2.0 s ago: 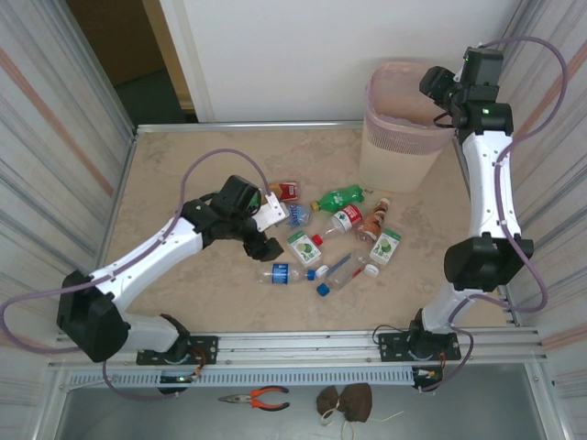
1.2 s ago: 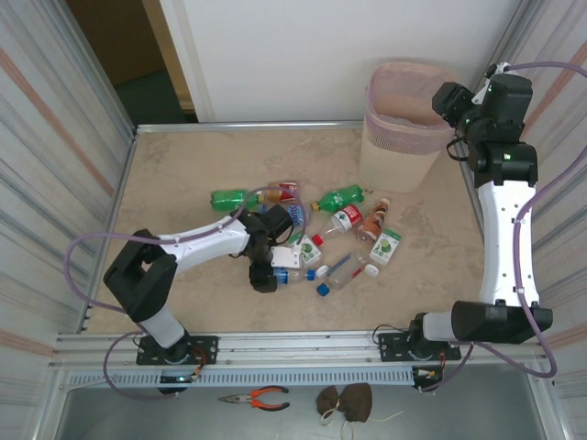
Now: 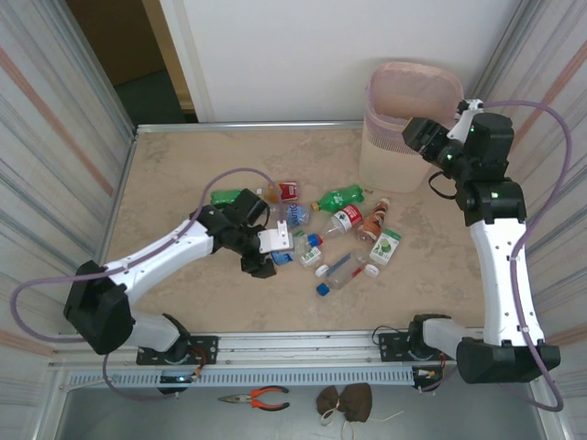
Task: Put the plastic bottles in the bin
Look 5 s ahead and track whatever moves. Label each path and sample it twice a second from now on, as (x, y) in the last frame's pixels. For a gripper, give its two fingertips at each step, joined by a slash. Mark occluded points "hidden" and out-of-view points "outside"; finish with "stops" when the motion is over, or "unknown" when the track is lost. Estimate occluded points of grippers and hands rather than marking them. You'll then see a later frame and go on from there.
clear water bottle with blue label: (293, 251) (299, 203) (298, 192) (299, 189) (323, 161) (362, 117) (392, 85) hidden hidden hidden hidden
robot's left gripper: (273, 252)/(275, 270) (291, 216)/(297, 232) (298, 203)/(305, 218) (300, 201)/(307, 215) (300, 199)/(308, 215) (291, 192)/(302, 213) (283, 194)/(296, 214) (276, 194)/(291, 212) (270, 193)/(287, 207) (267, 192)/(285, 206) (262, 193)/(280, 202)
robot's right gripper: (410, 125)/(427, 135) (347, 134)/(363, 136) (307, 149)/(321, 147) (301, 154)/(310, 152) (305, 151)/(312, 149) (360, 96)/(368, 97) (416, 46)/(425, 49) (412, 61)/(421, 63) (390, 104)/(397, 105) (376, 119)/(385, 120) (371, 115)/(387, 118)

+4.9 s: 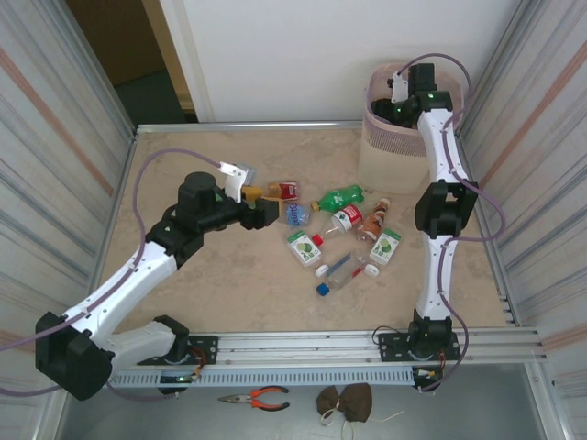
green soda bottle: (236, 200) (236, 200) (236, 200) (236, 200) (236, 200) (233, 201) (225, 184) (227, 159) (246, 161) (268, 170) (270, 171)
robot's left gripper: (264, 193)/(282, 203) (246, 197)/(268, 195) (223, 203)/(242, 189) (218, 214)/(229, 191) (229, 214)/(233, 191) (226, 210)/(227, 193) (212, 192)/(215, 175) (217, 150)/(226, 142) (247, 149)/(255, 157) (273, 158)/(275, 177) (278, 164)/(278, 185)
robot's right gripper: (369, 117)/(385, 120) (391, 90)/(411, 94) (403, 80)/(426, 84) (403, 91)/(429, 94) (392, 107)/(418, 109) (390, 113)/(416, 114) (374, 124)/(400, 123) (339, 143)/(358, 137) (297, 164)/(310, 149) (274, 195)/(281, 170) (268, 200)/(272, 177)

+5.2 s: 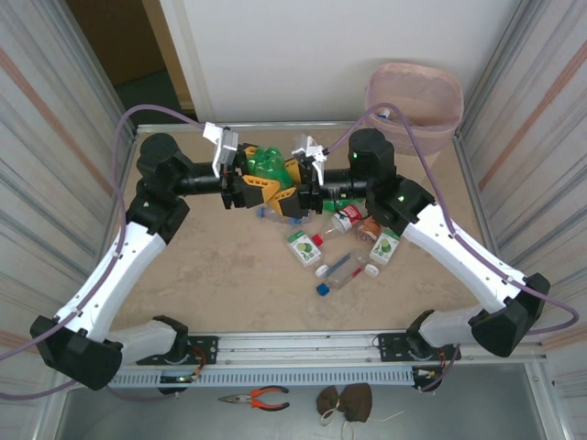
green soda bottle: (271, 171) (285, 163) (334, 134) (399, 98) (436, 86) (426, 102) (420, 114) hidden (430, 128) stops
robot's left gripper: (278, 164)/(278, 185) (271, 157)/(274, 186) (263, 159)/(270, 186) (260, 159)/(270, 183) (256, 159)/(268, 181) (255, 159)/(267, 181) (255, 162)/(267, 182) (254, 164)/(266, 184) (257, 170)/(271, 181) (234, 176)/(250, 169) (242, 193)/(250, 176)
robot's right gripper: (268, 199)/(272, 178) (271, 195)/(276, 175) (318, 147)/(330, 135) (396, 100)/(414, 101) (424, 81)/(441, 88) (411, 114)/(428, 121) (402, 133)/(423, 140) (403, 122)/(428, 131) (417, 99)/(446, 109) (429, 97)/(460, 106) (431, 112)/(463, 122)

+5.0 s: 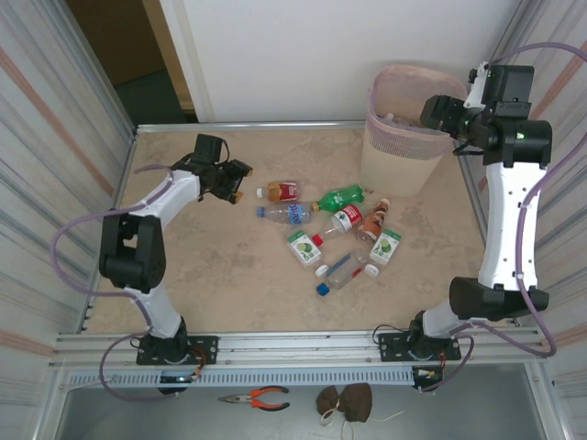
amber tea bottle with red label: (279, 192) (279, 192) (279, 192) (278, 184) (276, 165) (274, 145) (278, 139) (286, 146) (294, 168) stops
robot's left gripper: (242, 193)/(250, 176) (254, 199)/(258, 182) (258, 200)/(262, 183) (263, 199)/(265, 186) (263, 195)/(265, 187) (259, 150)/(262, 142) (256, 110)/(261, 108) (274, 120)/(278, 127) (288, 145)/(290, 155) (286, 151)/(287, 162) (282, 144)/(286, 167)
robot's right gripper: (431, 112)/(463, 122) (438, 115)/(471, 125) (440, 119)/(472, 130) (441, 121)/(474, 131) (443, 120)/(475, 131) (438, 121)/(469, 130) (416, 117)/(440, 122) (354, 136)/(372, 120) (303, 178)/(314, 145) (286, 185)/(294, 158) (286, 182)/(292, 161)

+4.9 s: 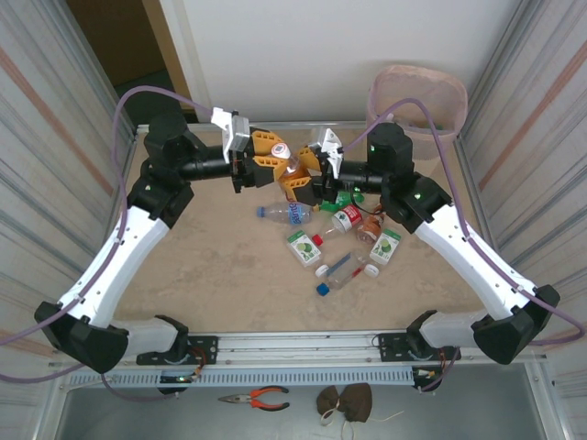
amber tea bottle with red label: (293, 172) (301, 160) (360, 127) (419, 93) (423, 93) (413, 111) (419, 113) stops
robot's left gripper: (284, 147)/(287, 164) (268, 140)/(278, 171) (246, 134)/(263, 164) (231, 142)/(257, 163) (229, 145)/(255, 161) (230, 149)/(257, 162) (230, 152)/(256, 161) (231, 164)/(256, 164) (233, 189)/(253, 177) (240, 216)/(255, 195) (254, 220)/(262, 200)
robot's right gripper: (286, 182)/(292, 161) (295, 168)/(304, 149) (360, 109)/(377, 100) (416, 84)/(427, 97) (429, 79)/(429, 99) (425, 99)/(421, 125) (427, 98)/(422, 128) (437, 78)/(434, 112) (438, 74)/(452, 104) (467, 109)/(482, 139) (482, 121)/(498, 152)

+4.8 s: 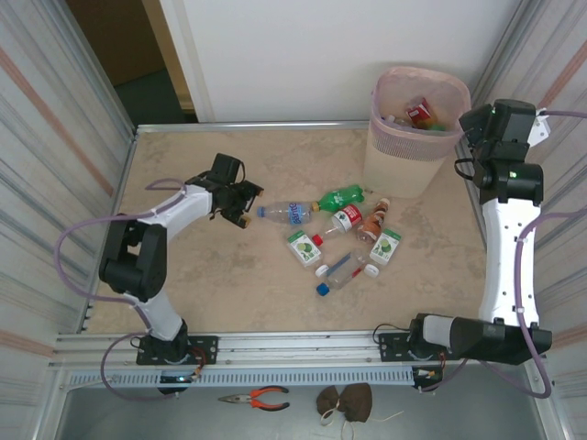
clear Fanta bottle with blue cap: (286, 213) (286, 213) (286, 213) (286, 213) (283, 212) (268, 187) (273, 179) (278, 171) stops
robot's left gripper: (251, 218)/(261, 197) (258, 219)/(263, 201) (261, 217)/(264, 203) (261, 217)/(264, 207) (257, 214)/(259, 206) (240, 176)/(244, 169) (240, 143)/(245, 142) (257, 136)/(264, 140) (267, 140)/(275, 146) (264, 139)/(272, 145) (263, 138)/(271, 144)
robot's right gripper: (479, 119)/(494, 150) (490, 121)/(505, 153) (494, 125)/(510, 156) (499, 129)/(514, 160) (500, 129)/(515, 160) (457, 120)/(478, 139) (405, 123)/(423, 125) (335, 160)/(352, 142) (289, 188)/(307, 158) (271, 184)/(288, 155) (269, 184)/(280, 161)

